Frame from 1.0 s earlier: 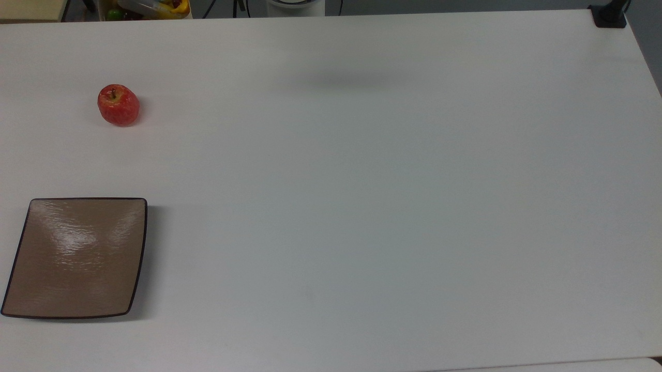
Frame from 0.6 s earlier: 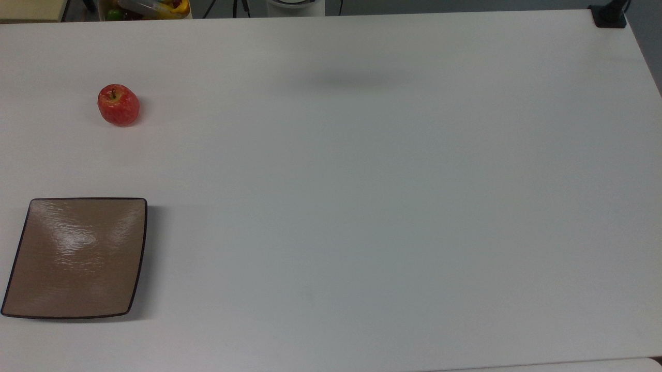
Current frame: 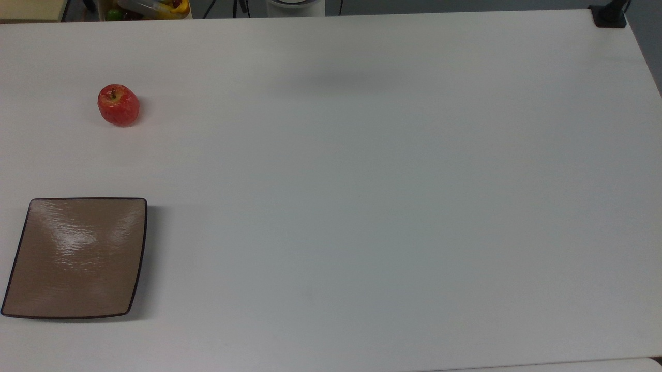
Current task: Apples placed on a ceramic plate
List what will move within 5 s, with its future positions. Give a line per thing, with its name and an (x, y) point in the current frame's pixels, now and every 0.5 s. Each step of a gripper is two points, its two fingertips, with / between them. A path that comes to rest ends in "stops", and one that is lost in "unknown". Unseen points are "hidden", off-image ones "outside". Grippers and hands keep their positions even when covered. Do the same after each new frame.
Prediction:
red apple: (119, 105) (119, 105) (119, 105) (119, 105) (119, 105) (119, 105) (118, 105) (114, 105) (102, 99) (91, 118) (70, 188)
gripper: (245, 10)/outside (212, 5)/outside (110, 22)/(168, 11) (83, 76)/(136, 67) (94, 96)/(141, 86) (97, 107)/(141, 96) (99, 109)/(133, 100) (97, 108)/(130, 99) (82, 102)/(120, 95) (74, 115)/(116, 118) (55, 180)/(94, 193)

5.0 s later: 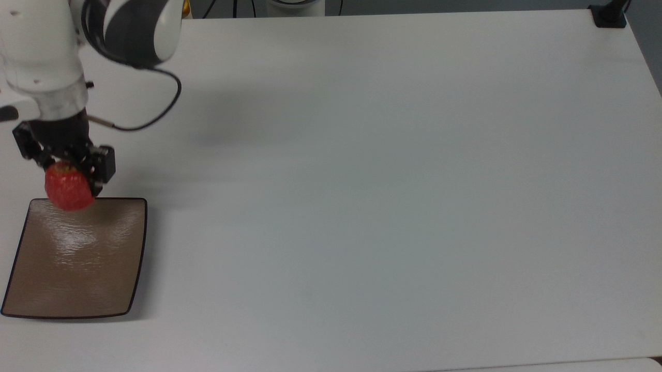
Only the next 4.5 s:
red apple: (69, 185) (79, 234) (82, 249) (84, 249) (87, 248) (92, 246) stops
gripper: (55, 177)/(95, 190) (68, 224)/(102, 240) (70, 240)/(104, 255) (66, 235)/(109, 256) (55, 242)/(99, 262) (50, 243)/(95, 264) (13, 191)/(62, 215) (90, 66)/(145, 82) outside outside

